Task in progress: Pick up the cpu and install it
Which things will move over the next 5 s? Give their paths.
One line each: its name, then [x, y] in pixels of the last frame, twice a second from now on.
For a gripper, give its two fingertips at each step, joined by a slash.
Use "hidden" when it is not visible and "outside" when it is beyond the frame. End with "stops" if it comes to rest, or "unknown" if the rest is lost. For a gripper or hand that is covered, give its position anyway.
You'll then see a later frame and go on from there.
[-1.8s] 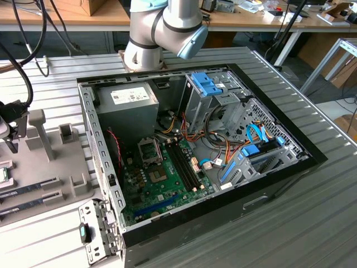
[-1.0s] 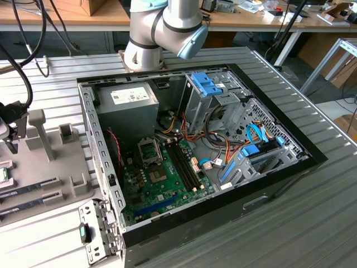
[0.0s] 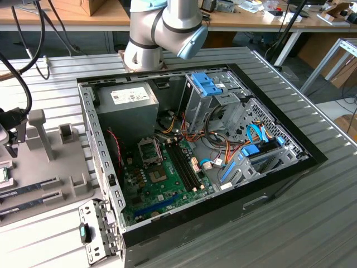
gripper: [14, 153]/outside [13, 155]/outside [12, 156]/outside [11, 157]/outside [10, 157]/outside [10, 157]/outside [9, 158]/outside [6, 159]/outside stops

